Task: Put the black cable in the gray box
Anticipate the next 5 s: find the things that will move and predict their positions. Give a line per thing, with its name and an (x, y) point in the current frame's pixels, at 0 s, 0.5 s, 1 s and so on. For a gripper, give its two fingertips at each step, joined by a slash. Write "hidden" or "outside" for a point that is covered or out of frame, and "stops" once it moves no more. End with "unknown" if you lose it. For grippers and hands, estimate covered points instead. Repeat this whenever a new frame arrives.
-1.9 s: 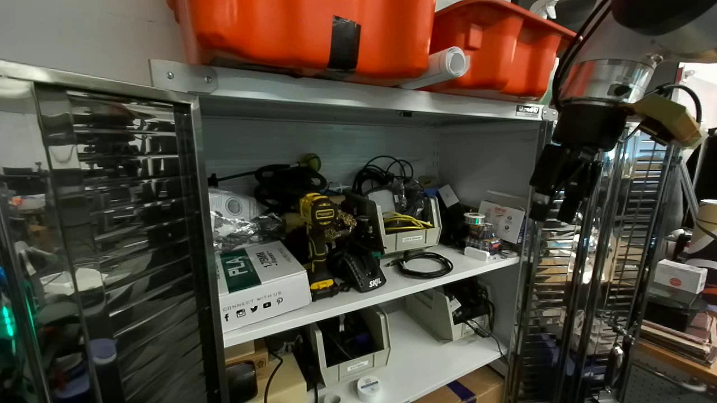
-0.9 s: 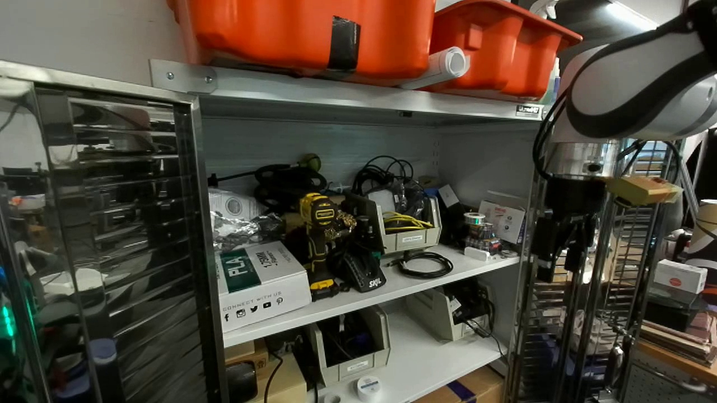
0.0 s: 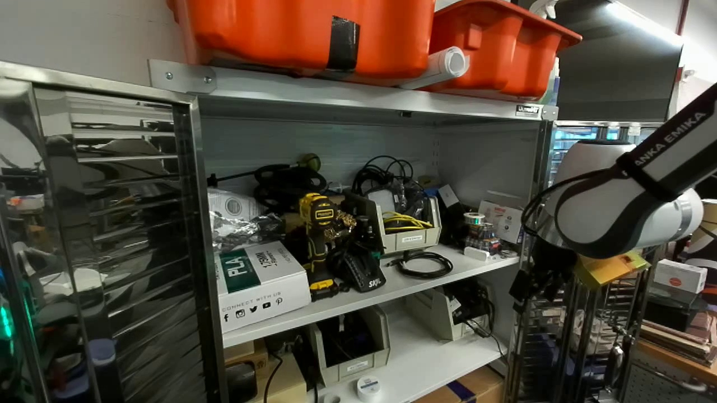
coiled black cable: (423, 264) (423, 264) (423, 264) (423, 264) (423, 264) (424, 265) (425, 266) (422, 268) (420, 267) (419, 255) (416, 230)
gripper: (546, 299)/(519, 312) (506, 271)/(475, 272) (483, 260)/(451, 254) (470, 258)/(440, 247) (461, 269)/(432, 256) (464, 276)/(436, 263) (460, 279)/(446, 273) (452, 276)/(449, 275) (445, 274)/(442, 273) (444, 254)/(440, 253) (456, 223)/(452, 222)

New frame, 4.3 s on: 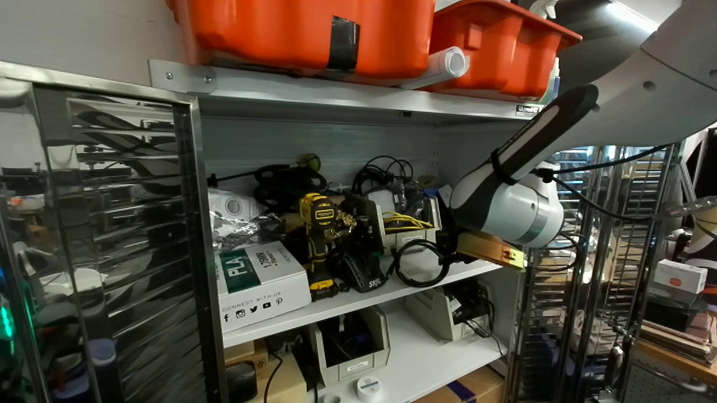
coiled black cable: (420, 263) (417, 239) (413, 214) (409, 191) (402, 189) (398, 193) stops
gripper: (444, 264)/(441, 263) (450, 231)/(447, 230) (451, 211)/(448, 209) (434, 194)/(431, 193) (423, 196)/(420, 194) (420, 197)/(414, 194) (420, 198)/(400, 187) (417, 194)/(393, 184) (417, 205)/(391, 197) (420, 229)/(393, 226) (432, 250)/(401, 247)

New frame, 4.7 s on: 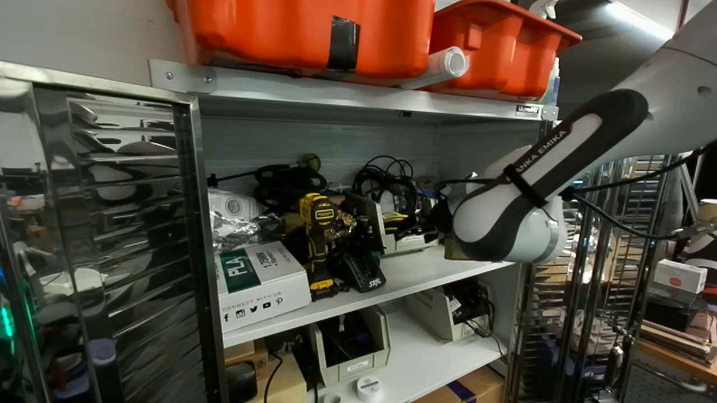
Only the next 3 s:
gripper: (423, 239)/(396, 237) (437, 250)/(405, 246) (463, 260)/(425, 252) (530, 232)/(484, 223) (578, 199)/(531, 193) (588, 195)/(557, 191) (587, 193)/(563, 188)

